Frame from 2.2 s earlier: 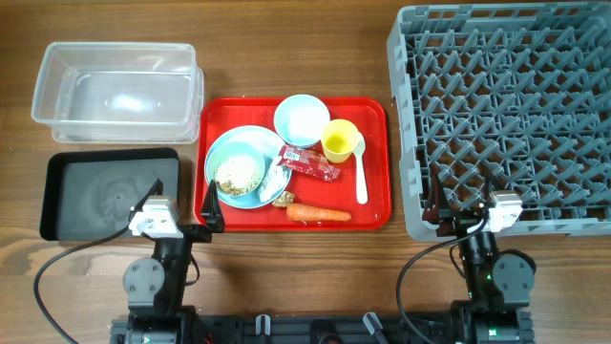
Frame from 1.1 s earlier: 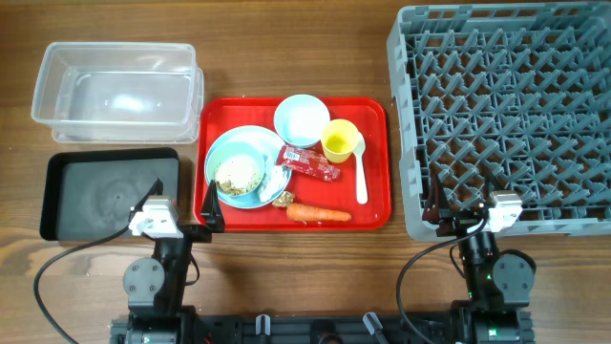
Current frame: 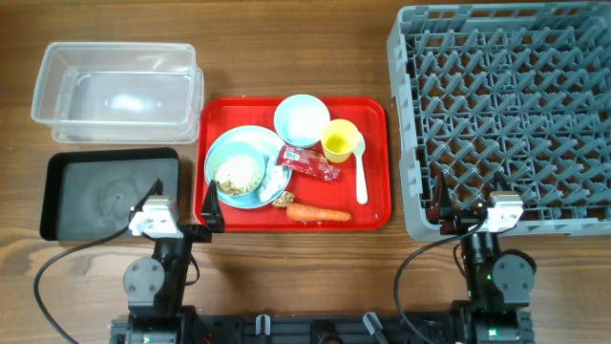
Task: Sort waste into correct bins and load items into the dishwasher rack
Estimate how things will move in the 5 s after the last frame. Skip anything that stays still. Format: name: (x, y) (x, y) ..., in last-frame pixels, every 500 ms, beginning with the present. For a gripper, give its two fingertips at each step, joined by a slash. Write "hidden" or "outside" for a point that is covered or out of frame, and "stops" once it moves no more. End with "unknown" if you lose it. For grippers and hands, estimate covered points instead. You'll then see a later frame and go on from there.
pale green bowl: (238, 168) (238, 168) (238, 168) (238, 168) (238, 168) (238, 168) (200, 171) (171, 167) (148, 160) (147, 156) (183, 159)
rice and food scraps: (238, 175) (238, 175) (238, 175) (238, 175) (238, 175) (238, 175) (200, 177) (171, 182) (150, 188) (143, 191) (143, 188)
robot's left gripper: (161, 181)/(211, 181) (159, 184)/(208, 180) (169, 178)/(217, 166) (198, 145)/(241, 133) (252, 154)/(267, 151) (262, 165)/(264, 164) (244, 157)/(244, 157) (166, 153)/(166, 153) (134, 151)/(134, 151) (124, 142)/(124, 142) (124, 142)/(124, 142)

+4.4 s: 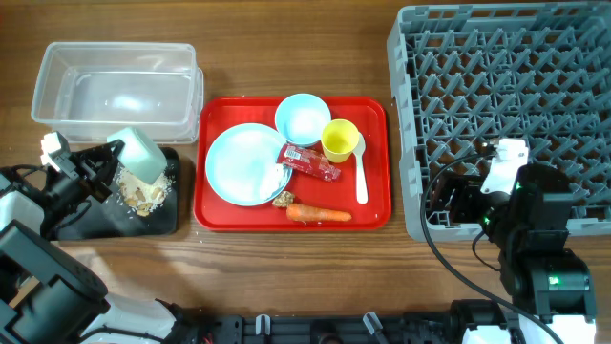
pale green bowl: (140, 156) (176, 158) (212, 161) (247, 163) stops
yellow cup: (340, 140) (340, 140) (340, 140) (340, 140) (339, 141) (337, 143) (337, 143) (345, 142) (352, 141) (360, 142) (361, 137)
robot's left gripper: (124, 142)/(124, 142) (124, 142)/(124, 142) (162, 136)/(162, 136) (271, 161)/(271, 161) (263, 140)/(285, 140) (311, 123)/(336, 127) (320, 145)/(320, 145) (334, 126)/(334, 126) (340, 143)/(340, 143) (347, 146)/(347, 146) (349, 140)/(349, 140)
robot's right gripper: (432, 170)/(482, 173) (432, 170)/(482, 173) (432, 172)/(482, 175) (432, 172)/(482, 176) (432, 173)/(482, 176) (430, 173)/(479, 177) (429, 175)/(477, 179) (397, 145)/(436, 133) (369, 161)/(375, 133) (370, 161)/(369, 136) (363, 158)/(364, 136)

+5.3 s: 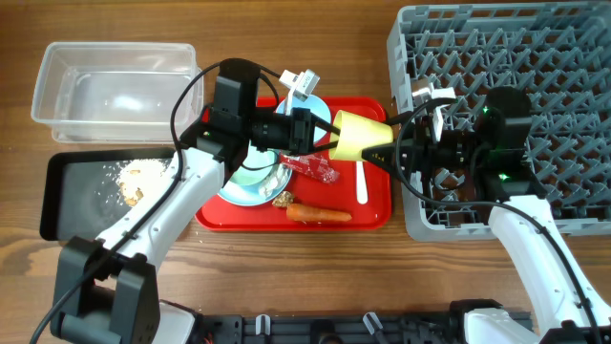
yellow cup: (361, 137) (366, 135) (400, 130) (531, 127) (587, 164) (582, 165) (579, 165) (579, 165) (579, 165) (579, 165) hidden
light blue bowl: (303, 120) (303, 120) (303, 120) (303, 120) (303, 120) (303, 120) (303, 120) (309, 117) (325, 108) (376, 82) (524, 48)
robot's left gripper: (349, 140)/(349, 140) (342, 141)/(349, 139) (249, 141)/(268, 134) (214, 146)/(235, 137) (214, 147)/(235, 138) (211, 148)/(237, 137) (194, 161)/(228, 147) stops
robot's right gripper: (363, 153)/(365, 132) (363, 147)/(366, 130) (384, 144)/(405, 141) (547, 135)/(579, 154) (584, 152)/(607, 178) (565, 136)/(593, 172) (399, 92)/(438, 91) (311, 121)/(339, 119) (337, 131)/(339, 131) (403, 72)/(404, 72) (598, 39)/(599, 39)

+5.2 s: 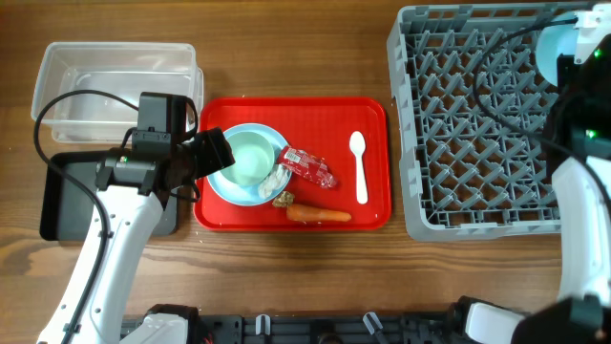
light blue bowl: (565, 51) hidden hidden hidden hidden hidden hidden hidden hidden (574, 85) (574, 85)
robot's left gripper: (191, 164)/(228, 149) (191, 164)/(228, 149) (191, 163)/(228, 148) (192, 163)/(228, 148) (192, 163)/(228, 148) (192, 162)/(228, 147) (192, 160)/(228, 145) (191, 160)/(228, 144) (189, 166)/(230, 149) (144, 202)/(183, 168) (142, 204)/(178, 167)
robot's right gripper: outside outside outside outside outside outside outside (543, 96)/(578, 90) (448, 97)/(476, 93) (281, 150)/(303, 136) (263, 155)/(273, 151)

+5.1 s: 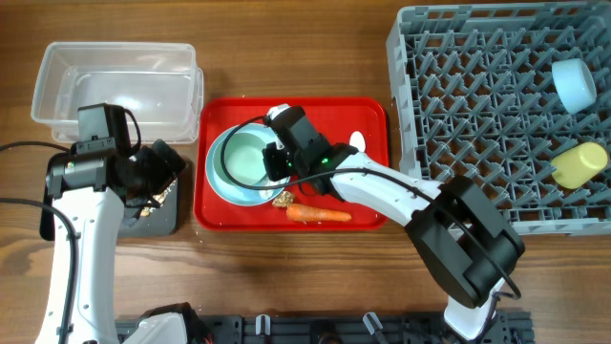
pale green bowl: (244, 159) (307, 125) (409, 64) (468, 76) (528, 88) hidden hidden hidden (499, 89) stops
robot's right gripper: (267, 154)/(270, 153) (269, 135)/(270, 135) (458, 56)/(458, 56) (601, 60)/(601, 60) (579, 82)/(580, 82) (529, 89)/(537, 87) (493, 80)/(518, 77) (435, 96)/(473, 91) (337, 153)/(369, 147) (349, 166)/(366, 165) (355, 166)/(359, 165)

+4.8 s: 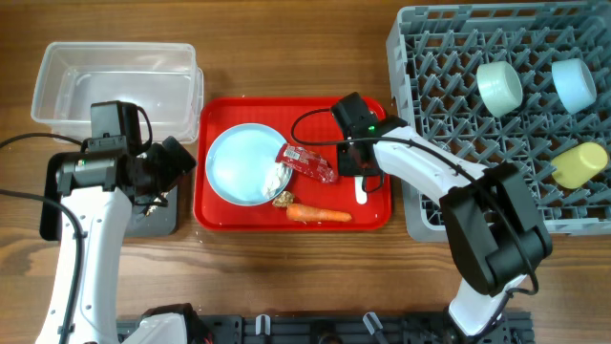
white plastic spoon: (360, 167) (371, 161) (424, 139) hidden hidden hidden hidden hidden hidden hidden hidden
crumpled white tissue: (274, 180) (274, 180) (274, 180) hidden hidden hidden hidden hidden hidden (167, 108) (167, 108)
robot's left gripper: (150, 199)/(188, 164) (150, 199)/(188, 164) (150, 199)/(188, 164) (153, 199)/(190, 164) (207, 183)/(250, 163) (249, 192)/(283, 186) (263, 189)/(264, 189) (192, 103)/(193, 103) (151, 98)/(173, 84) (204, 108)/(237, 99) (289, 173)/(328, 154)
robot's right gripper: (354, 166)/(360, 166) (356, 149)/(360, 148) (432, 138)/(437, 137) (420, 163)/(441, 160) (423, 145)/(459, 142) stops

